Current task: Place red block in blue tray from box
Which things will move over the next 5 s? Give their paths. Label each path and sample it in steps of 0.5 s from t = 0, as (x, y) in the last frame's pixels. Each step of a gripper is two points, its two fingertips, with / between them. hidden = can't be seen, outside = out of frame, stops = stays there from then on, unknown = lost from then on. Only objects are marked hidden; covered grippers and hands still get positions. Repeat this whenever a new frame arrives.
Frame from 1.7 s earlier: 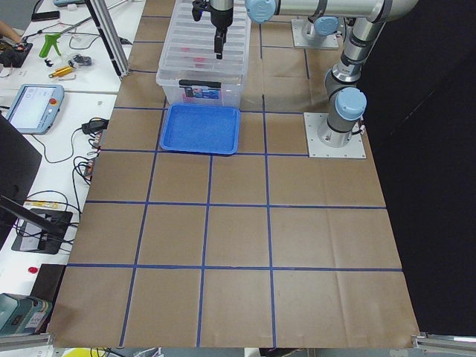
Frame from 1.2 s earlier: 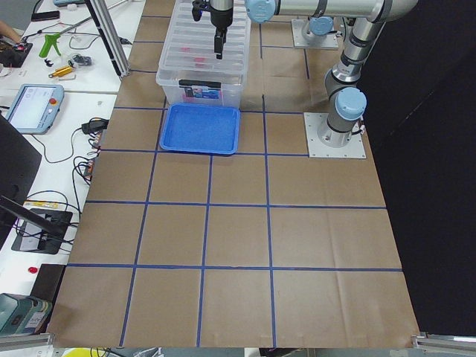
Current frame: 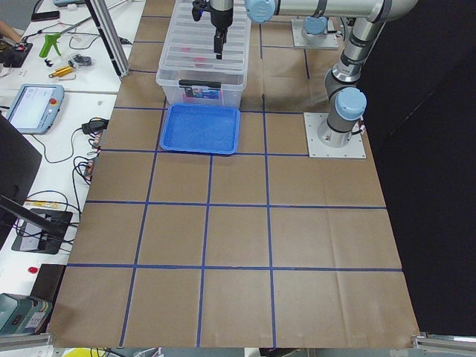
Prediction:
clear plastic box lid: (207, 30) (208, 27) (209, 24) (209, 20) (210, 14) stops
black two-finger gripper: (219, 59)/(220, 54) (214, 60)/(224, 56) (209, 60)/(227, 57) (205, 62)/(229, 60) (202, 67)/(227, 67) (200, 63)/(223, 66) (201, 68)/(222, 72) (203, 79)/(223, 82) (204, 84)/(222, 87) (205, 85)/(219, 88) (206, 87)/(215, 89)

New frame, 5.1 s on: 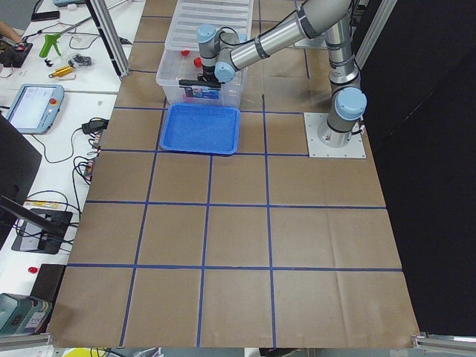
clear plastic box lid: (210, 14) (210, 14) (210, 14) (210, 14) (210, 14) (210, 14) (210, 18) (209, 21) (208, 25) (208, 28) (207, 31)
red block: hidden hidden (209, 74) (205, 99) (205, 114) (206, 125) stops
black two-finger gripper: (206, 87)/(215, 89) (206, 75)/(215, 77) (205, 75)/(214, 76) (201, 100)/(210, 100) (200, 116)/(210, 116) (201, 127)/(210, 126) (197, 121)/(211, 120) (191, 114)/(211, 114) (193, 101)/(216, 100) (199, 85)/(223, 82) (206, 71)/(228, 66)

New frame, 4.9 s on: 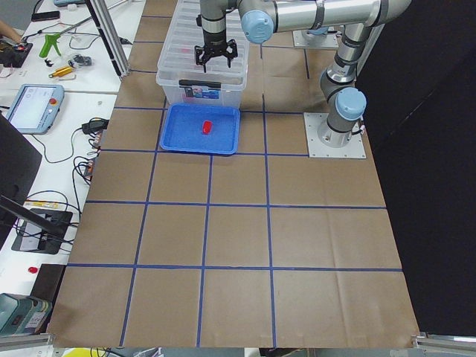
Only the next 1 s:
black two-finger gripper: (205, 72)/(229, 67) (209, 65)/(222, 60) (214, 57)/(216, 54)

